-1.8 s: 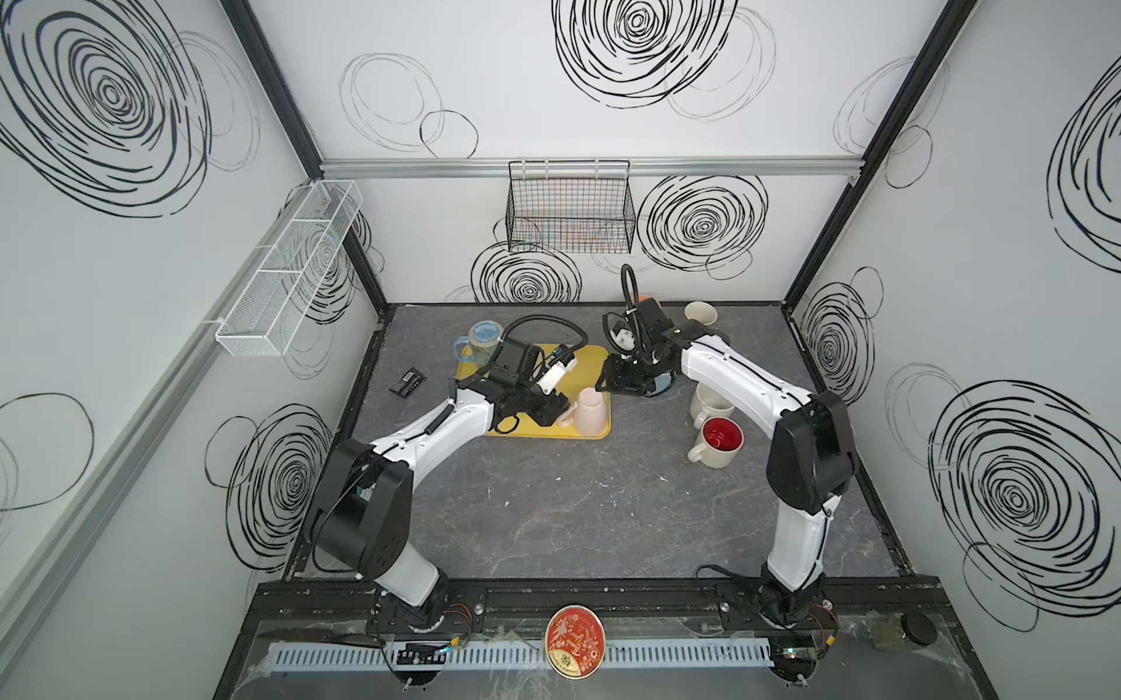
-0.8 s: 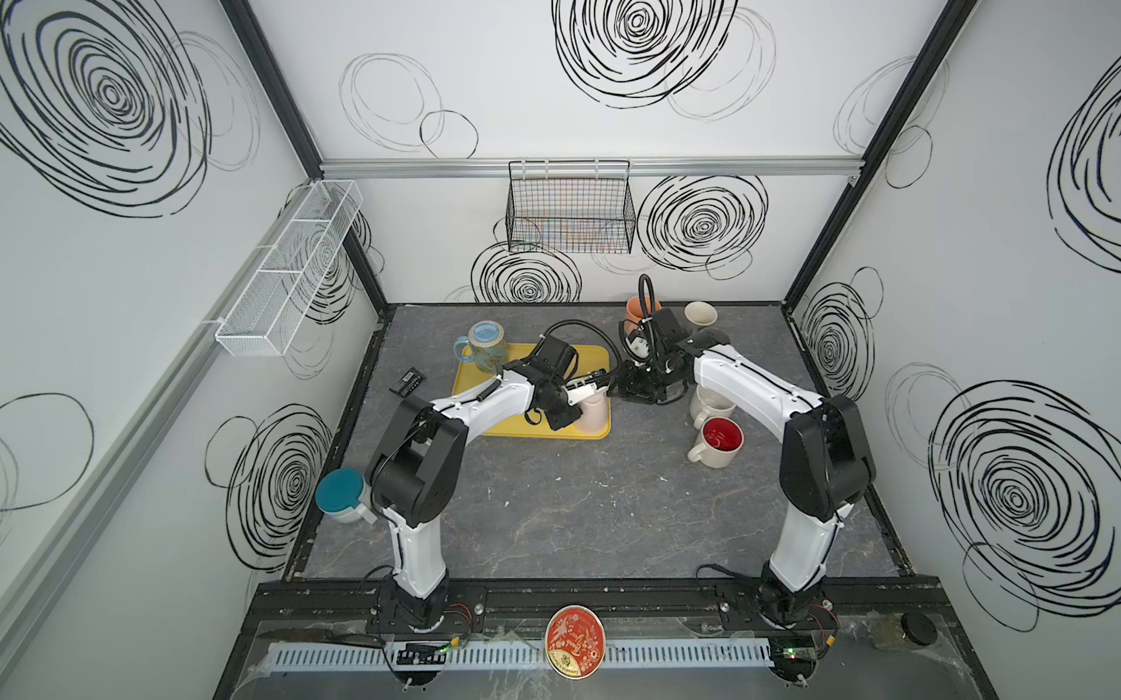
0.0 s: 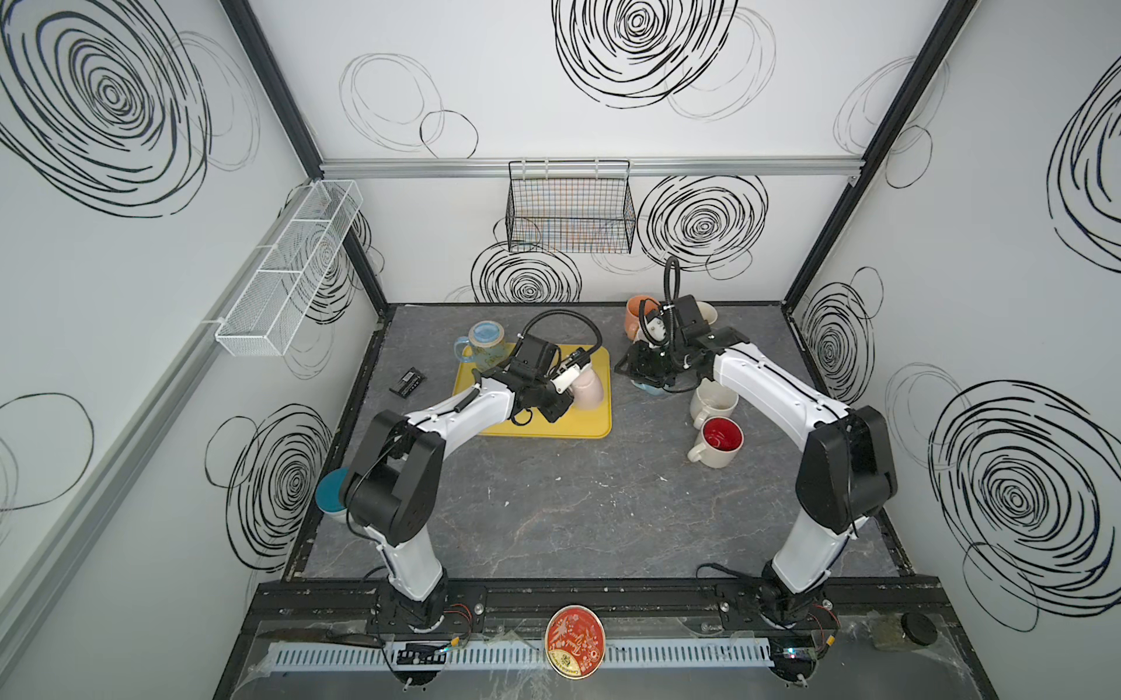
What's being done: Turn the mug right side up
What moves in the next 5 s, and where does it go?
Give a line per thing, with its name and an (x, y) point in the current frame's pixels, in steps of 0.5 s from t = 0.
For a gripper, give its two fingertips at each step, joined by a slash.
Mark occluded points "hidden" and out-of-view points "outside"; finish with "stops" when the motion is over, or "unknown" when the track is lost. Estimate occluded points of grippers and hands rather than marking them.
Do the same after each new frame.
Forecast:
pink mug: (585, 387) (554, 325) (529, 274) (524, 259) (528, 263) (533, 267) (572, 308) (620, 358) (667, 408) hidden hidden
robot's left gripper: (569, 393)/(572, 396) (543, 344)/(547, 345) (522, 299)/(524, 299) (524, 292)/(524, 293) (530, 296)/(531, 297) (536, 299)/(537, 299) (539, 320)/(550, 322) (554, 335)/(569, 337) (559, 349)/(575, 349) (552, 354)/(569, 354) (550, 356)/(567, 355)
robot's right gripper: (614, 369)/(627, 374) (611, 341)/(621, 347) (580, 314)/(585, 318) (569, 297)/(571, 298) (557, 292)/(558, 293) (554, 293)/(555, 293) (597, 312)/(599, 313) (636, 390)/(640, 391) (670, 420)/(674, 421) (673, 419)/(677, 421) (665, 412)/(677, 417)

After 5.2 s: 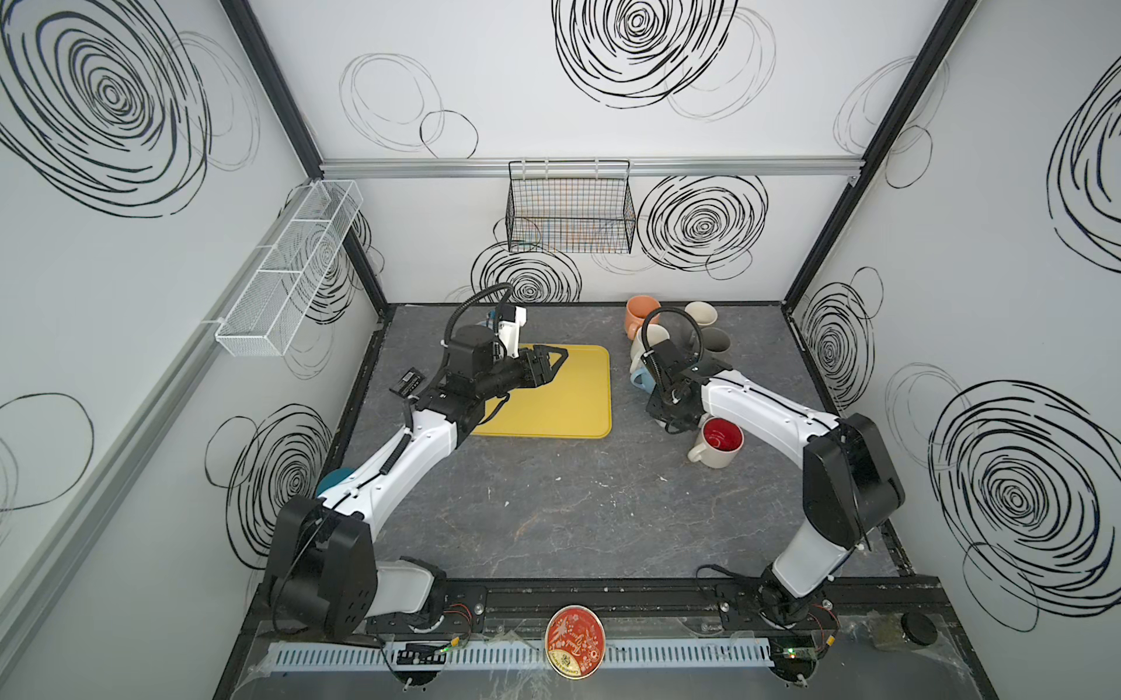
blue butterfly mug: hidden hidden hidden hidden hidden (485, 346) (486, 347) (489, 349) (501, 365) (521, 385) (531, 387)
robot's left gripper: (548, 355)/(564, 354) (544, 354)/(560, 353) (543, 356)/(559, 355) (538, 355)/(554, 353) (530, 353)/(546, 351) (473, 315)/(494, 310) (450, 317)/(470, 309) (465, 325)/(483, 317) (483, 356)/(501, 348) (510, 377)/(533, 375) (498, 380)/(523, 392)
robot's right gripper: (660, 410)/(674, 416) (651, 408)/(663, 414) (652, 407)/(658, 412) (644, 399)/(653, 407) (643, 394)/(653, 402) (625, 360)/(637, 366) (571, 349)/(583, 351) (563, 354)/(576, 355) (559, 359)/(571, 361) (550, 370)/(562, 371) (550, 378)/(562, 379)

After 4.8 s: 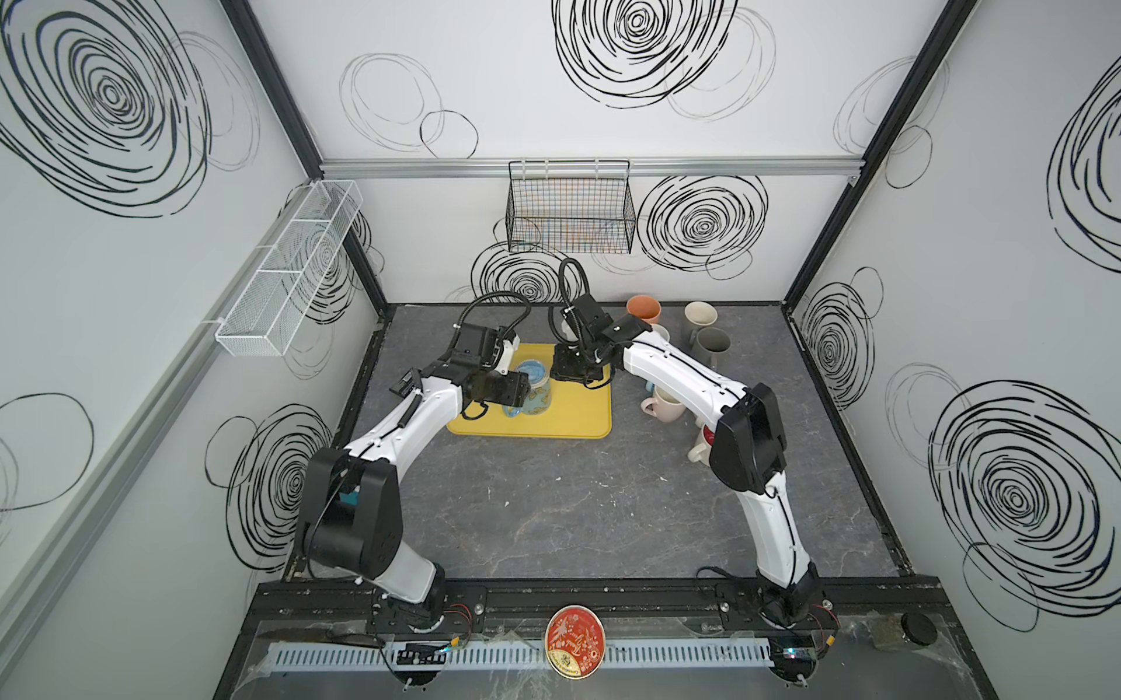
blue butterfly mug: (531, 387) (531, 387) (532, 386) (534, 385) (529, 374) (512, 323) (511, 289) (510, 280) (518, 288) stops
robot's left gripper: (504, 383)/(530, 388) (499, 392)/(519, 407) (506, 389)/(523, 403) (518, 395)/(523, 399) (519, 392)/(525, 393) (508, 346)/(511, 344) (515, 315)/(516, 313) (515, 309)/(515, 307) (529, 314)/(529, 312) (525, 325)/(525, 323) (525, 325)/(526, 323)
robot's right gripper: (549, 372)/(561, 373) (549, 379)/(561, 380) (553, 381)/(564, 383) (558, 383)/(570, 386) (573, 361)/(584, 365) (564, 337)/(571, 342) (537, 307)/(542, 312) (538, 301)/(541, 307) (532, 308)/(534, 311) (538, 314)/(542, 320) (538, 315)/(540, 318)

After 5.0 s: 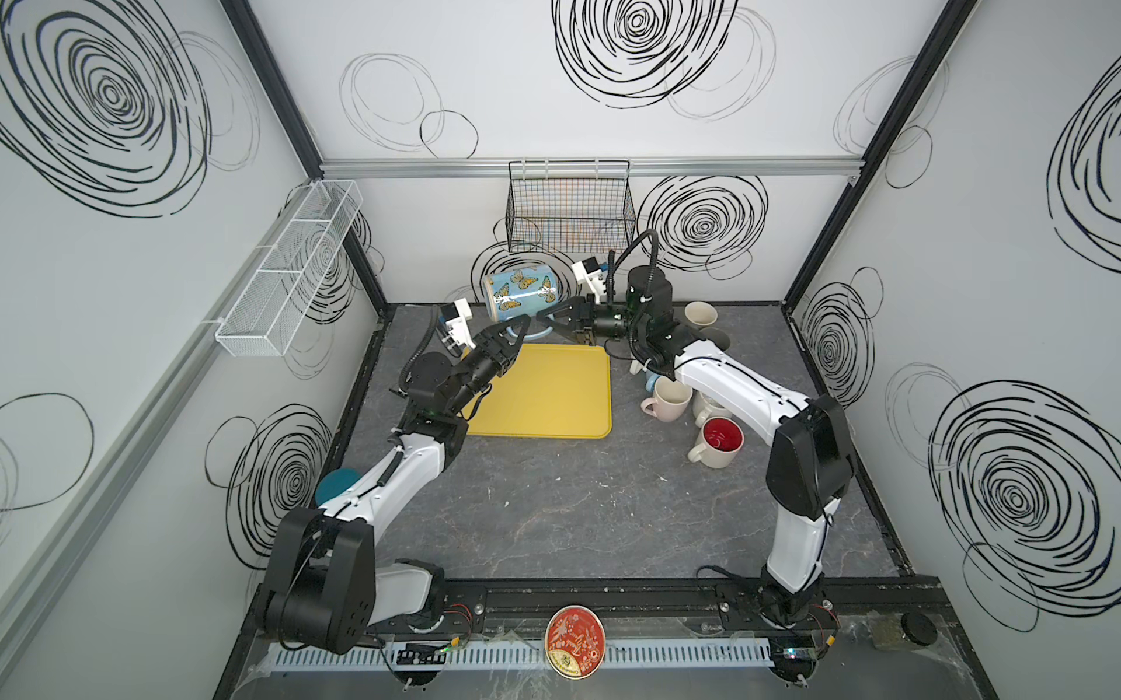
blue butterfly mug: (524, 292) (526, 298) (536, 306) (581, 322) (614, 367) (644, 420) (664, 448) (670, 441) hidden hidden (676, 432)
robot's left gripper: (525, 325)/(526, 323) (531, 331)/(531, 328) (533, 335)/(536, 330) (543, 347)/(548, 343) (547, 356)/(551, 352) (550, 360)/(553, 355) (552, 370)/(555, 365) (551, 370)/(555, 365) (542, 367)/(546, 362) (526, 374)/(531, 369) (497, 374)/(509, 367)
robot's right gripper: (538, 315)/(540, 318) (538, 321)/(540, 325) (541, 325)/(543, 328) (585, 336)/(588, 339) (630, 392)/(636, 395) (638, 450)/(645, 451) (667, 463)/(675, 465) (668, 452)/(676, 455) (665, 443)/(674, 447) (652, 435)/(670, 444) (652, 401)/(674, 411)

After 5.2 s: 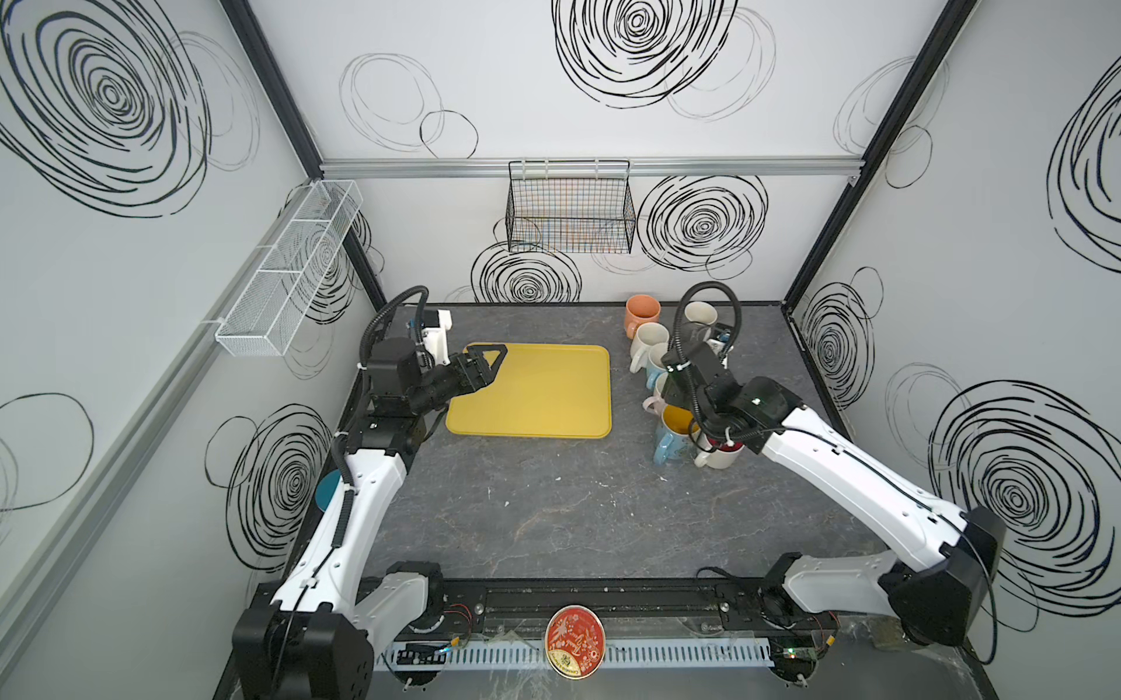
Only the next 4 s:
robot's left gripper: (482, 358)/(502, 353) (449, 346)/(488, 342) (425, 387)/(468, 380) (420, 408)/(461, 399) (417, 397)/(457, 389) (425, 400)/(467, 395) stops
robot's right gripper: (674, 374)/(705, 385) (784, 359)/(834, 380) (775, 393)/(822, 408) (740, 408)/(782, 412) (730, 404)/(771, 404) (724, 405)/(765, 405) (727, 393)/(768, 395) stops

